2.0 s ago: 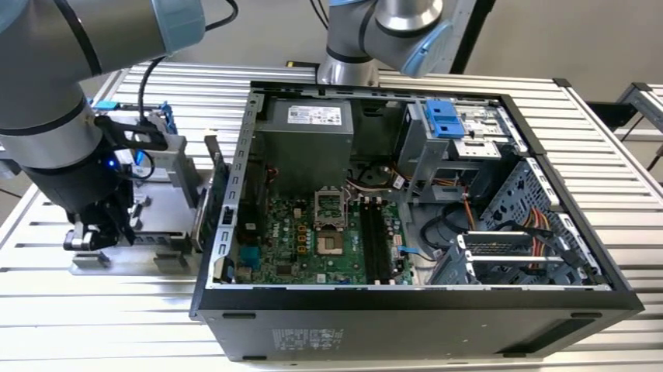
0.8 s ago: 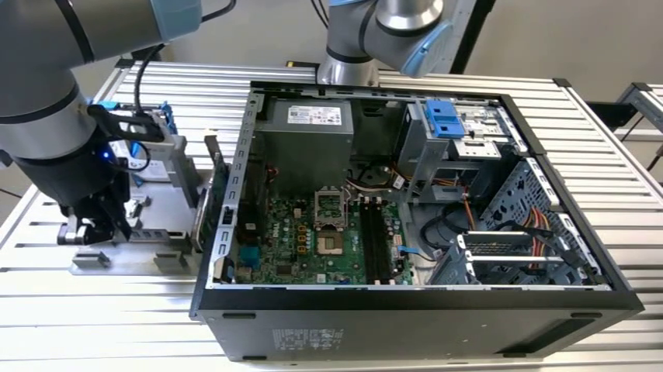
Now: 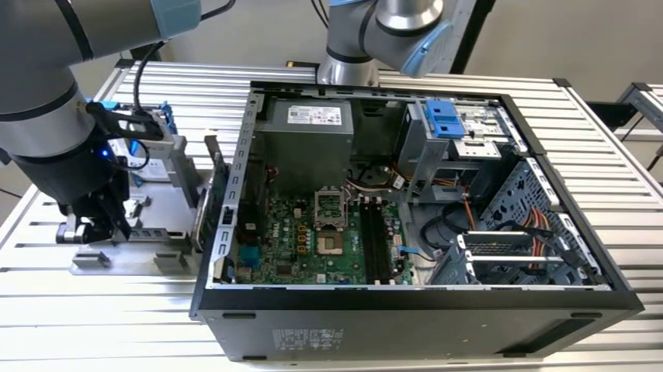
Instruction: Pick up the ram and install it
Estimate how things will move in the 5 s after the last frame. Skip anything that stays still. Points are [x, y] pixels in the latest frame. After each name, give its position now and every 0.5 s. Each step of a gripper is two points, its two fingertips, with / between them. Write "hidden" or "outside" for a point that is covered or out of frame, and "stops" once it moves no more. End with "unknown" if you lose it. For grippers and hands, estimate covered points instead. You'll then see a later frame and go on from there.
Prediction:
RAM stick: [124, 236] [124, 235] [122, 233] [121, 231] [120, 229] [119, 228] [118, 226] [117, 224] [117, 222] stops
gripper: [122, 236]/[122, 236] [121, 235]/[121, 235] [120, 233]/[120, 233] [119, 232]/[119, 232] [119, 231]/[119, 231] [118, 229]/[118, 229] [120, 228]/[120, 228] [119, 226]/[119, 226] [118, 224]/[118, 224] stops

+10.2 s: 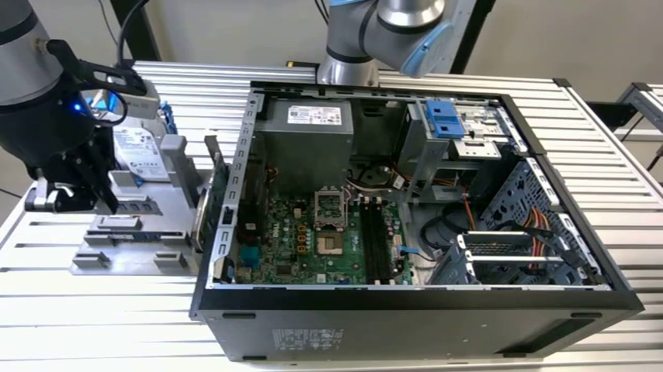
RAM stick: [107, 208] [105, 205] [103, 203] [102, 201] [100, 198] [99, 196] [97, 194] [94, 191] [92, 187] [90, 184] [88, 181]
gripper: [109, 210]/[109, 210] [108, 207]/[108, 207] [106, 205]/[106, 205] [105, 203]/[105, 203] [104, 201]/[104, 201] [102, 199]/[102, 199] [100, 196]/[100, 196] [98, 193]/[98, 193] [96, 190]/[96, 190] [94, 187]/[94, 187] [92, 183]/[92, 183]

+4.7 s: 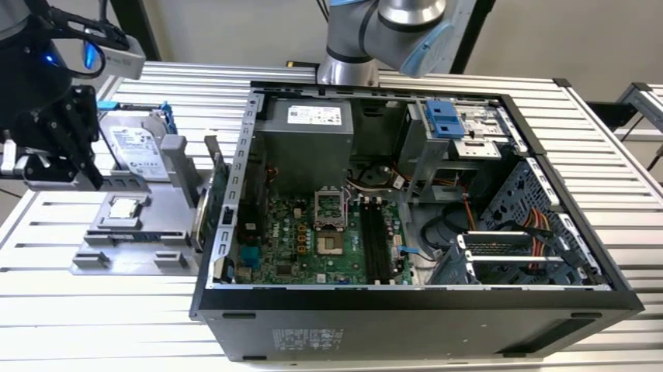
RAM stick: [89, 183] [87, 180] [85, 175] [83, 171] [82, 166] [79, 163] [79, 163] [85, 163] [91, 163] [99, 163] [107, 163]
gripper: [93, 186]/[93, 186] [92, 182]/[92, 182] [92, 177]/[92, 177] [91, 173]/[91, 173] [89, 168]/[89, 168] [87, 166]/[87, 166] [87, 165]/[87, 165] [91, 165]/[91, 165] [99, 166]/[99, 166] [108, 166]/[108, 166] [118, 166]/[118, 166]

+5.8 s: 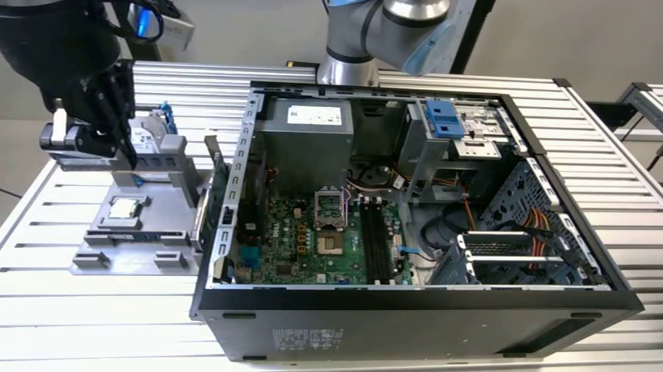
RAM stick: [119, 162] [127, 162] [135, 162] [143, 162] [151, 162] [159, 162] [167, 162] [175, 162] [184, 162] [193, 162] [202, 162]
gripper: [128, 165]/[128, 165] [135, 164]/[135, 164] [142, 164]/[142, 164] [151, 164]/[151, 164] [160, 164]/[160, 164] [168, 164]/[168, 164] [176, 164]/[176, 164] [184, 164]/[184, 164] [193, 165]/[193, 165] [205, 165]/[205, 165] [213, 165]/[213, 165]

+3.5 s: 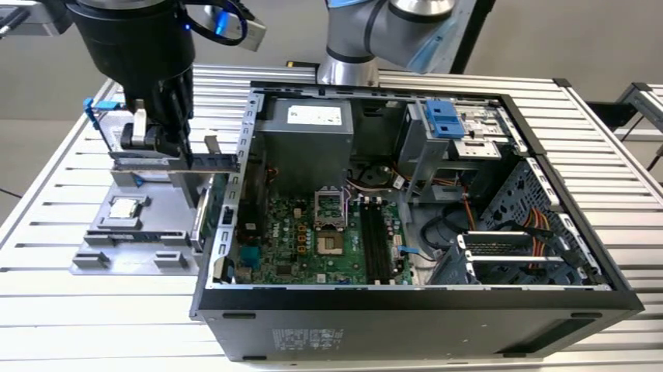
RAM stick: [175, 162] [184, 162] [193, 162] [202, 162] [211, 162] [221, 162] [230, 162] [239, 162] [247, 162] [255, 162] [263, 162]
gripper: [184, 164]/[184, 164] [193, 165]/[193, 165] [205, 165]/[205, 165] [213, 165]/[213, 165] [221, 165]/[221, 165] [229, 165]/[229, 165] [238, 165]/[238, 165] [246, 165]/[246, 165] [254, 165]/[254, 165] [262, 165]/[262, 165] [270, 165]/[270, 165]

